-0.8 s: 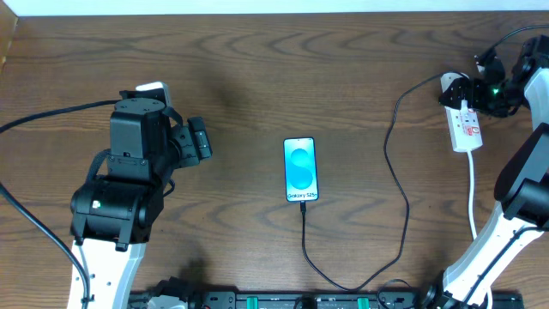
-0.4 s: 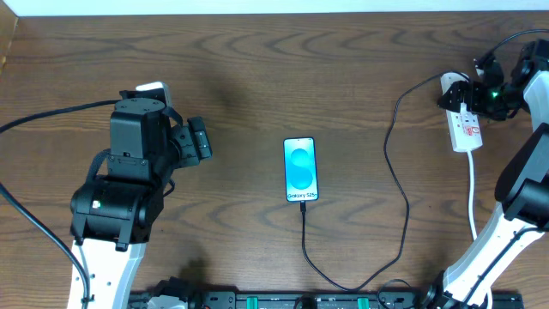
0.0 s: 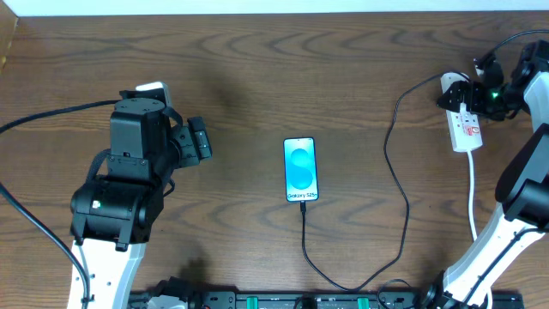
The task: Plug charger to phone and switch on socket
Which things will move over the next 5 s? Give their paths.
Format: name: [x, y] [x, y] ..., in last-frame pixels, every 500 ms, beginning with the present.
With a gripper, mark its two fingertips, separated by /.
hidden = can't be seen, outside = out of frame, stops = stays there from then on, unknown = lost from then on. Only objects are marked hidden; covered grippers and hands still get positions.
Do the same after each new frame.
robot's left gripper: [154, 132]/[200, 124] [154, 132]/[200, 124] [154, 132]/[200, 124] [154, 132]/[200, 124] [154, 132]/[200, 124] [153, 137]/[200, 129] [158, 174]/[201, 167] [145, 163]/[186, 158] [151, 178]/[189, 169] [155, 178]/[194, 171] [155, 177]/[194, 171]
robot's right gripper: [439, 102]/[470, 109] [440, 101]/[471, 110] [478, 89]/[518, 106] [509, 66]/outside stops

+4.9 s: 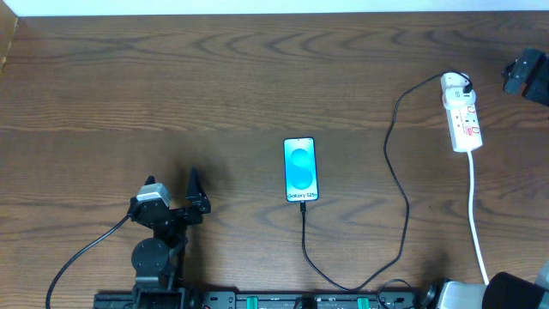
robot's right gripper: [509, 67]/outside [509, 67]/outside [509, 67]/outside [515, 57]/outside [494, 76]/[547, 86] [457, 139]/[508, 144] [429, 158]/[475, 162] [429, 168]/[474, 175] [420, 169]/[465, 173] [398, 175]/[445, 169] [397, 176]/[445, 168]

